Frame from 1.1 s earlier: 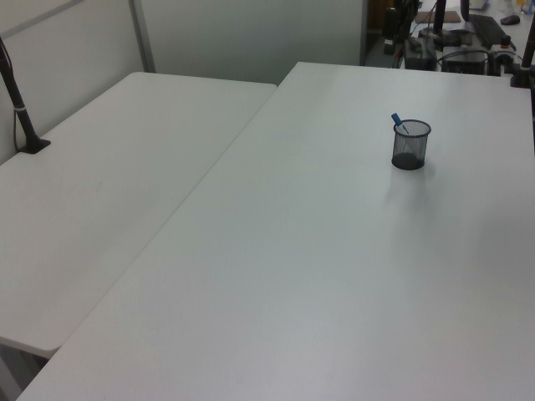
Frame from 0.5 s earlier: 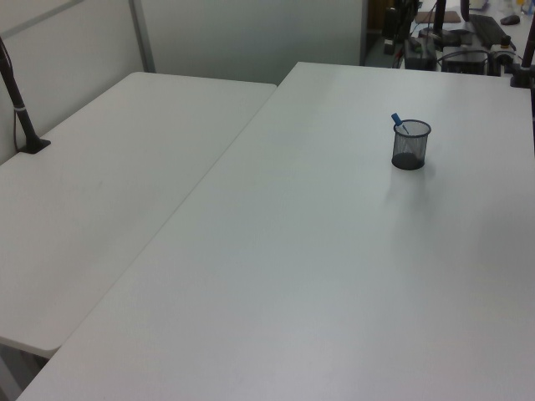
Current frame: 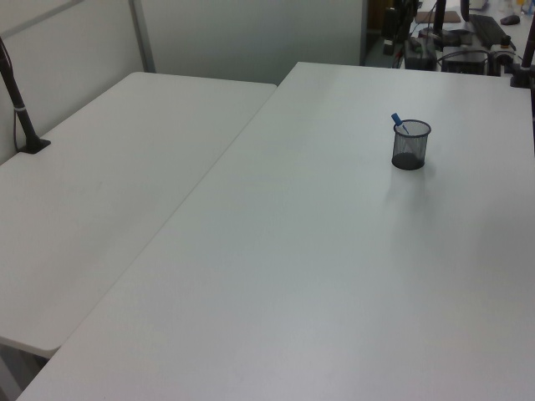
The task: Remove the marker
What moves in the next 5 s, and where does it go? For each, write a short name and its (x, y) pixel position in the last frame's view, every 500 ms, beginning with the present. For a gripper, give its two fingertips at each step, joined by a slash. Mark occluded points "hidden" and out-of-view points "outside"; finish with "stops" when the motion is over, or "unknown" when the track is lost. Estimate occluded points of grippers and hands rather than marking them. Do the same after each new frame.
white marker with blue cap: (406, 137) (406, 137) (406, 137) (406, 137) (406, 137) (406, 137) (405, 134) (396, 116) (371, 110) (368, 185) (384, 211)
gripper: (402, 40)/(388, 54) (392, 41)/(378, 56) (351, 88)/(340, 105) (379, 77)/(370, 92) (396, 101)/(393, 113) (400, 112)/(399, 120) (401, 120)/(400, 123) (392, 97)/(391, 100) (365, 82)/(364, 84) (358, 172)/(358, 174) (364, 204)/(365, 208)

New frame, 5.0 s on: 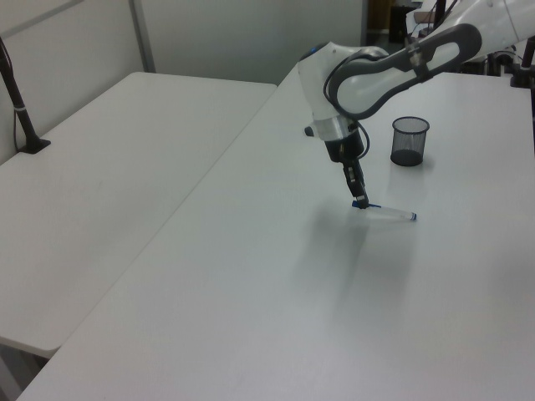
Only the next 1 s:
white marker with blue cap: (384, 211) (385, 228) (385, 240)
gripper: (364, 203)/(365, 207) (355, 165)/(355, 180) (385, 61)/(374, 76)

